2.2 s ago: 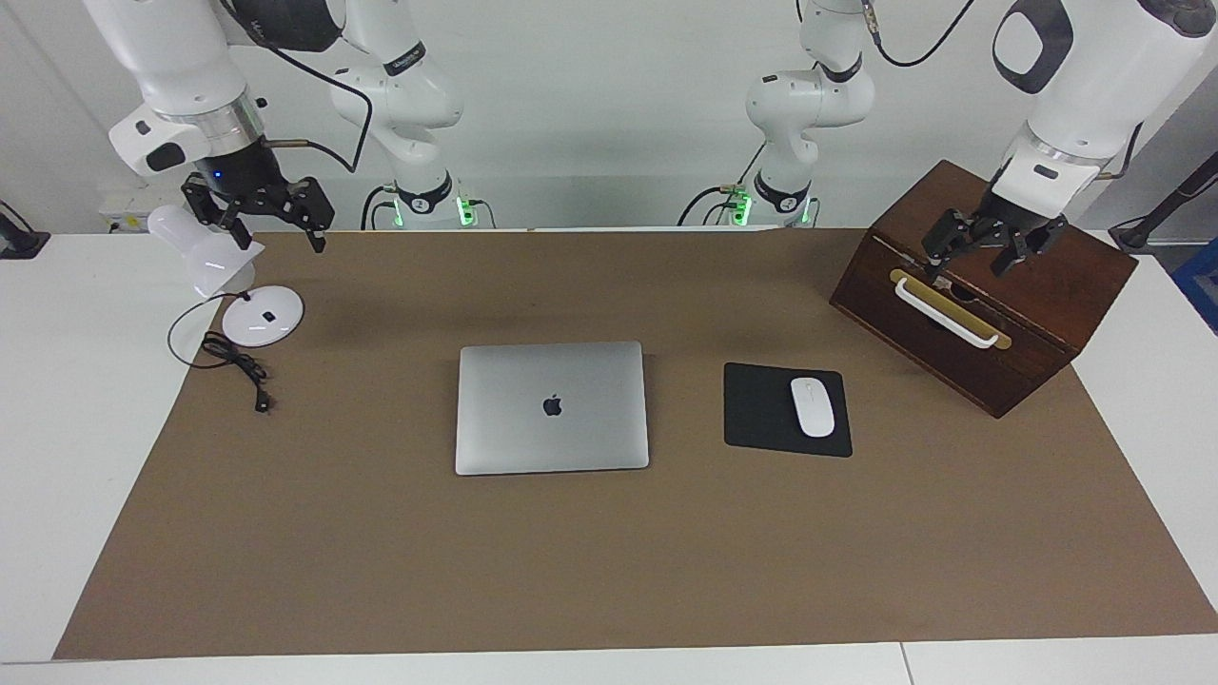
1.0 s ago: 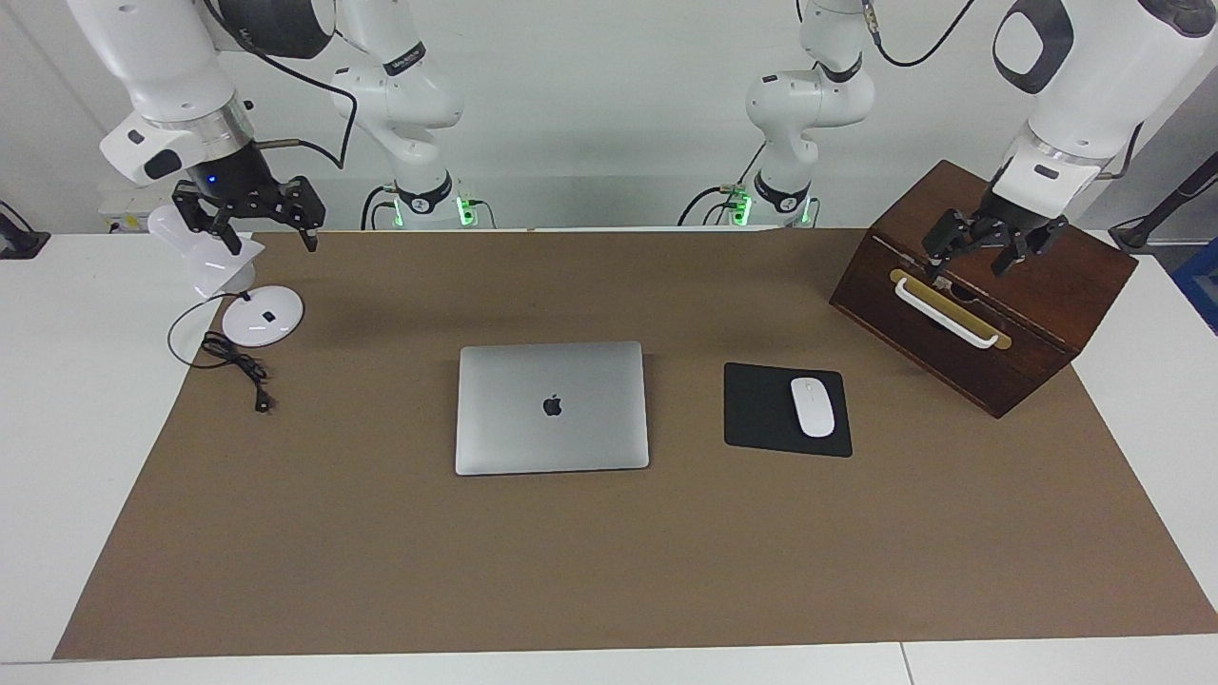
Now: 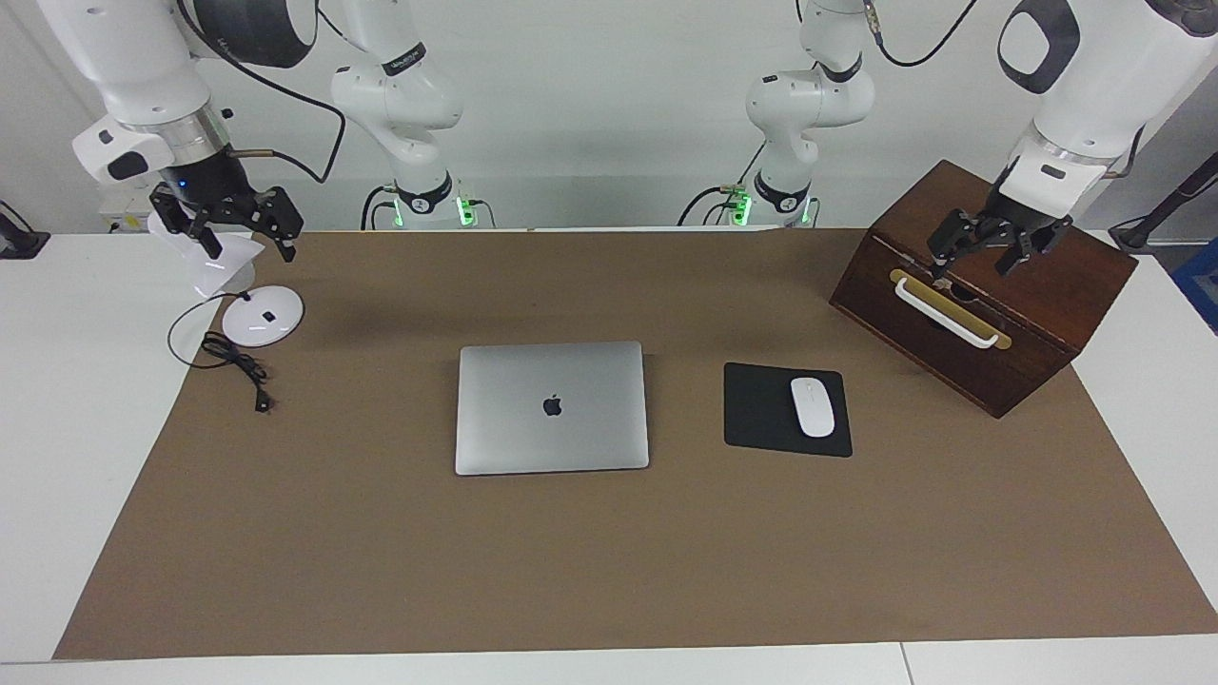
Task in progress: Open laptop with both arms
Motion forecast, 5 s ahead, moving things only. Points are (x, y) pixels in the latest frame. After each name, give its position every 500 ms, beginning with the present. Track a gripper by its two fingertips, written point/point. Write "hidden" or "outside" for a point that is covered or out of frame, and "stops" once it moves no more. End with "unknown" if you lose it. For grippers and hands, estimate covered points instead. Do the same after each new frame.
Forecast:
robot's left gripper: (941, 272)/(1001, 269) (938, 276)/(998, 271) (939, 286)/(979, 282) (943, 294)/(943, 294) (899, 312)/(900, 312) (854, 332)/(854, 332) (812, 347)/(812, 347) (760, 350)/(761, 350) (712, 351)/(713, 351) (673, 353)/(673, 353) (651, 354)/(652, 354)
robot's right gripper: (225, 257)/(291, 262) (280, 256)/(325, 272) (333, 275)/(370, 290) (384, 293)/(421, 300) (418, 297)/(457, 297) (462, 275)/(490, 267) (497, 261)/(504, 263) (517, 272)/(519, 278) (513, 288)/(517, 294) (508, 294)/(514, 302) (512, 305)/(519, 316)

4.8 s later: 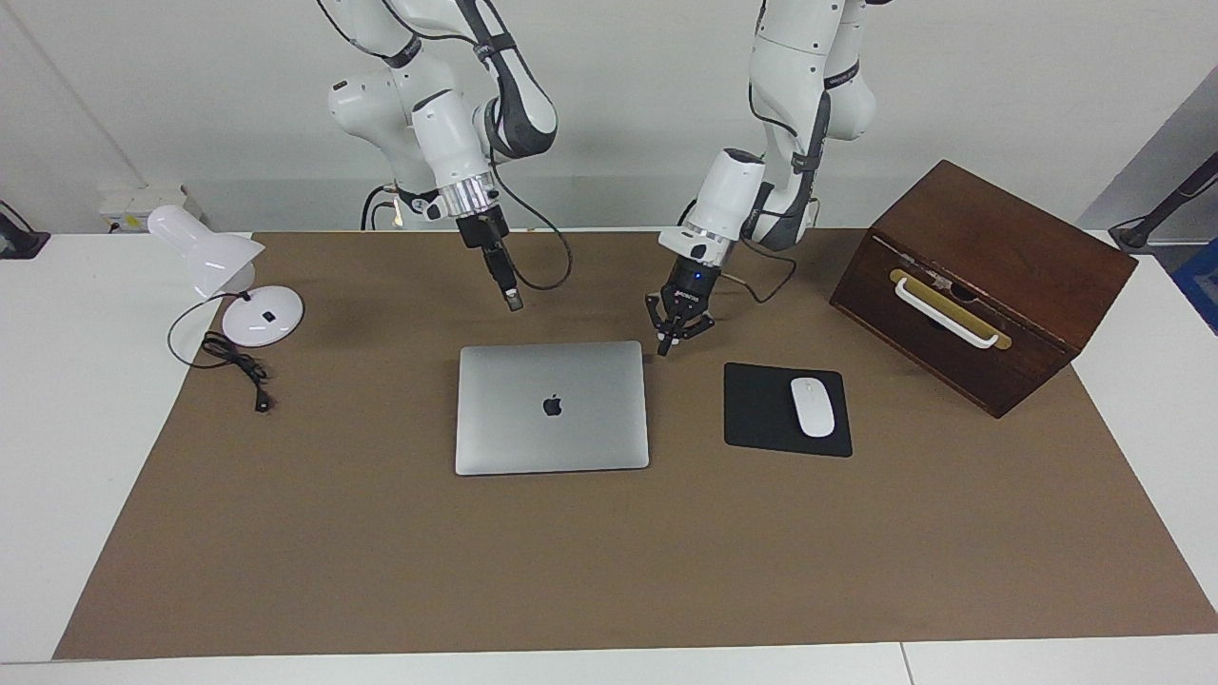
robot's left gripper: (661, 355)/(661, 356) (644, 352)/(644, 352) (631, 357)/(631, 358) (625, 364)/(626, 365) stops
robot's right gripper: (510, 300)/(517, 310) (512, 311)/(519, 323) (510, 323)/(518, 336) (505, 333)/(512, 348) (501, 345)/(508, 359) (497, 353)/(504, 367) (495, 364)/(501, 378) (499, 374)/(504, 386) (502, 381)/(505, 393) (501, 400)/(500, 411) (504, 412)/(501, 422)

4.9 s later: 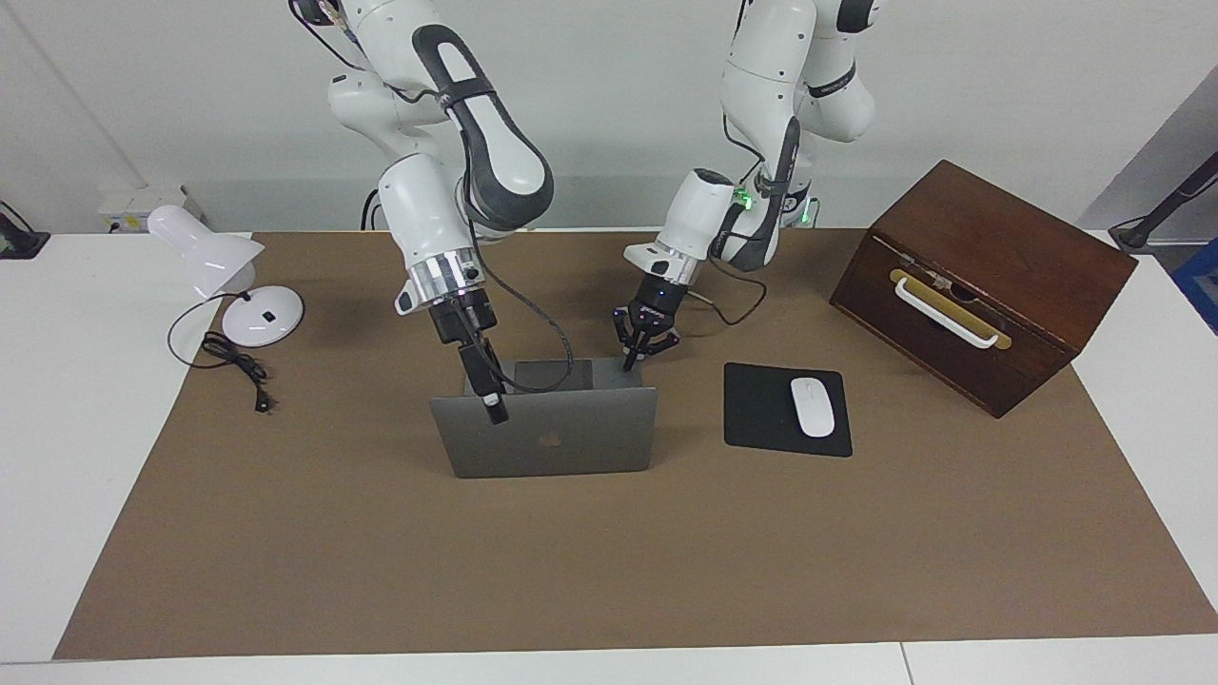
robot's left gripper: (626, 370)/(626, 370) (626, 370)/(626, 370) (626, 370)/(626, 370) (626, 370)/(627, 370) (626, 370)/(627, 371) (627, 371)/(627, 371) (632, 376)/(632, 376) (636, 380)/(637, 380) (639, 371)/(639, 371) (663, 357)/(664, 357) (705, 348)/(705, 348)
robot's right gripper: (504, 411)/(501, 421) (492, 420)/(484, 429) (474, 434)/(463, 443) (472, 442)/(463, 450) (536, 415)/(524, 418) (540, 402)/(531, 392) (378, 460)/(399, 447) (237, 469)/(302, 449) (197, 454)/(283, 424) (185, 369)/(274, 341) (212, 266)/(283, 265)

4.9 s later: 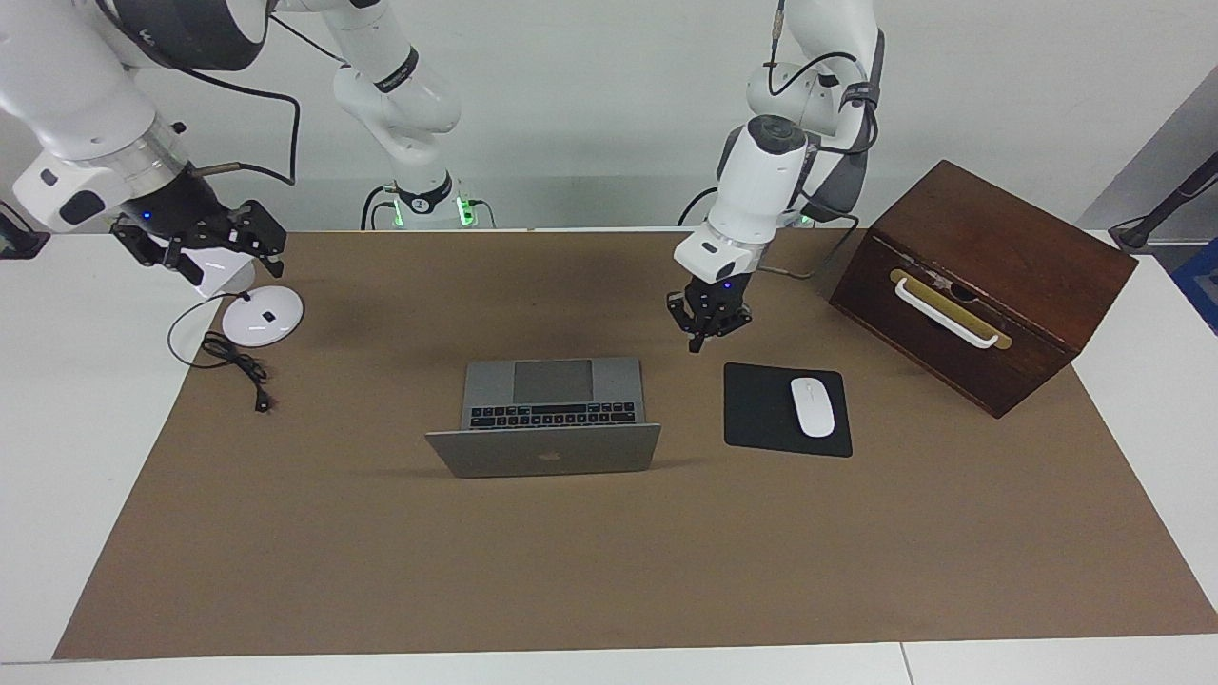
robot's left gripper: (691, 350)/(692, 350) (755, 330)/(774, 332) (813, 302)/(869, 304) (893, 285)/(950, 284) (945, 269)/(1001, 263) (945, 269)/(1002, 264) (934, 254)/(991, 249) stops
robot's right gripper: (202, 281)/(277, 273) (269, 230)/(329, 242) (285, 244)/(340, 256) (262, 243)/(323, 252) (255, 241)/(317, 252) (257, 241)/(319, 251) (257, 241)/(319, 251) (257, 244)/(320, 253) (270, 251)/(335, 257) stops

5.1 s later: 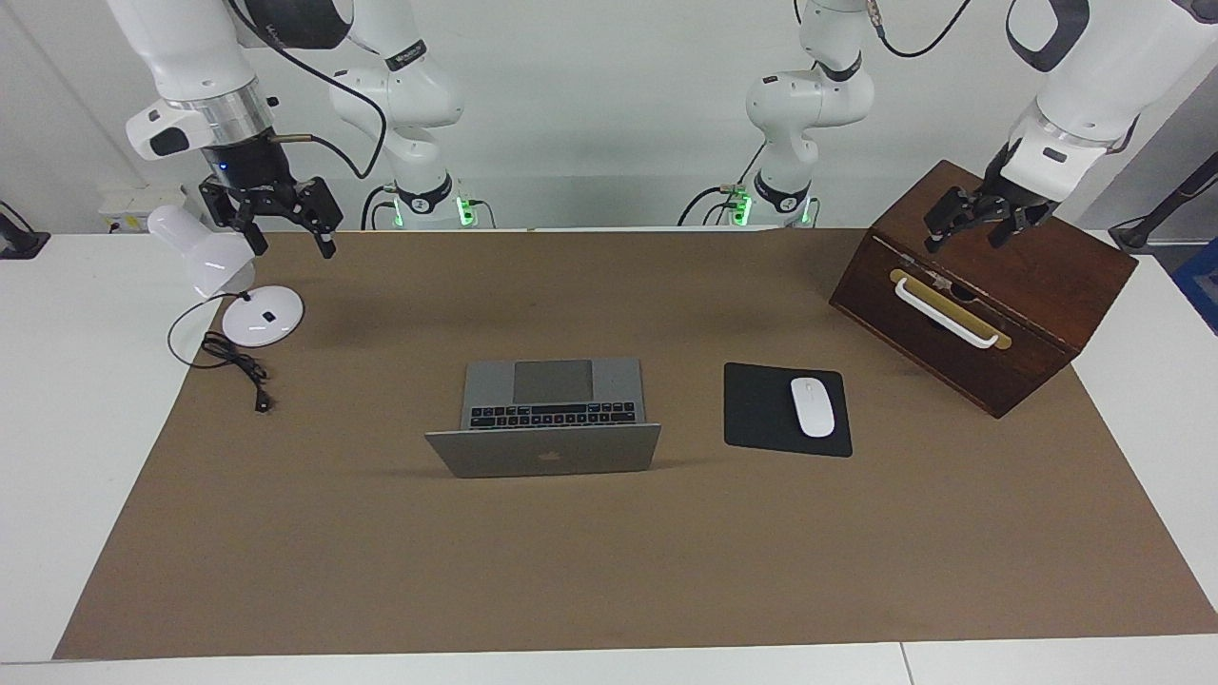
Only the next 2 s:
robot's right gripper: (264, 251)/(327, 254) (225, 254)/(289, 262) (221, 266)/(281, 274) (210, 266)/(277, 275) (203, 265)/(271, 275)

